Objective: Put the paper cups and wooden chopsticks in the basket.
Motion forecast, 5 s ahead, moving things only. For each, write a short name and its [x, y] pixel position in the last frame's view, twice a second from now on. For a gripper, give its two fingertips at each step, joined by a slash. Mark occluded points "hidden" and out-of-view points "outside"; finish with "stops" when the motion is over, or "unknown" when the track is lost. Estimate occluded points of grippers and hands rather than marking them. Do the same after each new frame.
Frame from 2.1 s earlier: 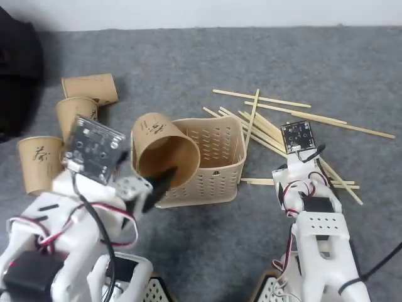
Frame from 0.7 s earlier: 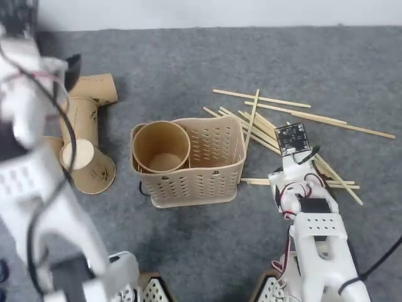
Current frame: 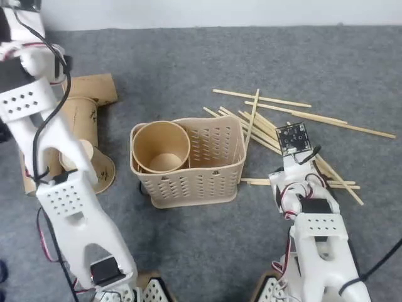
brown paper cup: [90, 91] [90, 91] [91, 90] [91, 89] [96, 89] [99, 88] [109, 83] [112, 92] [111, 94] [102, 83] [85, 62]
left gripper: [46, 77]/[73, 68] [52, 87]/[79, 79] [59, 91]/[85, 81] [66, 92]/[92, 81] [76, 92]/[95, 84] [81, 91]/[97, 84] [95, 86]/[107, 84] [111, 93]/[125, 100] [114, 95]/[127, 101] [106, 87]/[117, 92] [91, 69]/[100, 73]

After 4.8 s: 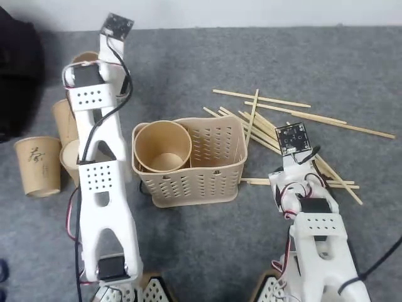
brown paper cup: [95, 75] [77, 45] [80, 36] [99, 66] [111, 109] [124, 138] [133, 144] [140, 142] [165, 140] [163, 143] [163, 143]
left gripper: [100, 81]/[109, 85] [83, 53]/[92, 58] [85, 46]/[94, 52] [100, 76]/[109, 83] [110, 119]/[119, 127] [122, 146]/[130, 155] [130, 151]/[140, 160] [126, 151]/[152, 165] [110, 134]/[158, 147] [56, 118]/[101, 115] [40, 128]/[75, 130]

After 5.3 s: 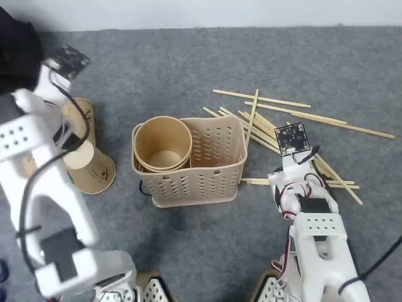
brown paper cup: [75, 124] [75, 124] [73, 124] [70, 125] [67, 125] [64, 122] stops
brown paper cup: [89, 167] [89, 167] [89, 167] [89, 167] [87, 165] [85, 163] [84, 162] stops
left gripper: [49, 132]/[79, 143] [63, 148]/[92, 175] [66, 149]/[96, 176] [69, 149]/[101, 175] [68, 149]/[100, 171] [63, 146]/[93, 164] [60, 140]/[87, 158] [57, 134]/[81, 152] [26, 119]/[47, 126] [35, 100]/[53, 99] [48, 101]/[65, 100]

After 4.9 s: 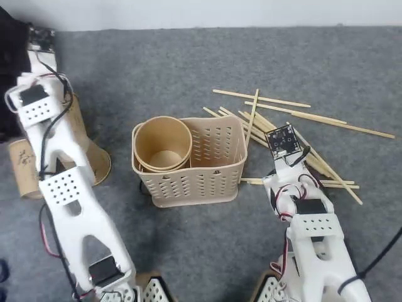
brown paper cup: [63, 119] [61, 122] [60, 125] [57, 128] [53, 131] [55, 134] stops
brown paper cup: [33, 167] [27, 169] [26, 169] [18, 173] [4, 180] [4, 179] [3, 180] [2, 181] [2, 182] [8, 191] [19, 204]
brown paper cup: [84, 160] [84, 160] [84, 161] [83, 165] [82, 171] stops
left gripper: [48, 103]/[65, 101] [46, 96]/[63, 98] [50, 101]/[67, 104] [49, 106]/[67, 111] [44, 111]/[65, 118] outside outside outside outside [3, 169]/[16, 177] [4, 169]/[17, 177]

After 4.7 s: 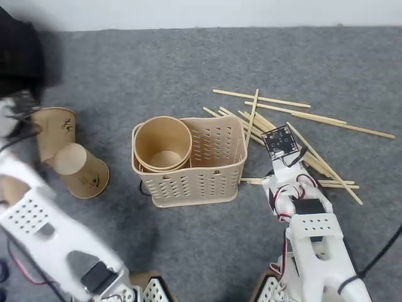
brown paper cup: [11, 196] [25, 210] [31, 213] [32, 213] [33, 212] [35, 211] [35, 210] [34, 210] [34, 211] [34, 211] [41, 206]
left gripper: [3, 169]/[16, 177] [6, 169]/[18, 177] [8, 185]/[20, 195] [12, 187]/[23, 195] [14, 185]/[25, 192] [18, 186]/[28, 193] [17, 184]/[27, 191] [12, 180]/[23, 187] [2, 173]/[13, 182] outside outside

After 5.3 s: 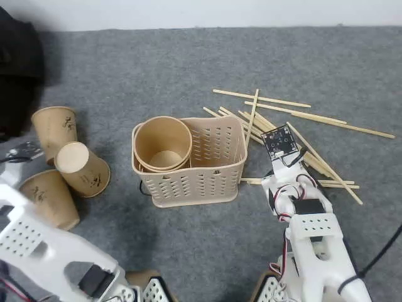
brown paper cup: [57, 133] [55, 132] [70, 118] [70, 118] [70, 118] [72, 122] [64, 134] [53, 145] [51, 147] [39, 153] [24, 160]
brown paper cup: [51, 199] [80, 183] [92, 158] [92, 158] [92, 158] [90, 160] [78, 169] [69, 178] stops
brown paper cup: [83, 169] [111, 155] [125, 139] stops
left gripper: [9, 201]/[18, 208] [46, 180]/[55, 187] [53, 136]/[63, 143] [50, 119]/[62, 123] [47, 102]/[61, 103] [61, 101]/[74, 104] [66, 113]/[78, 120] [51, 119]/[63, 126] [48, 116]/[60, 123] [33, 125]/[45, 132] [16, 138]/[28, 145]

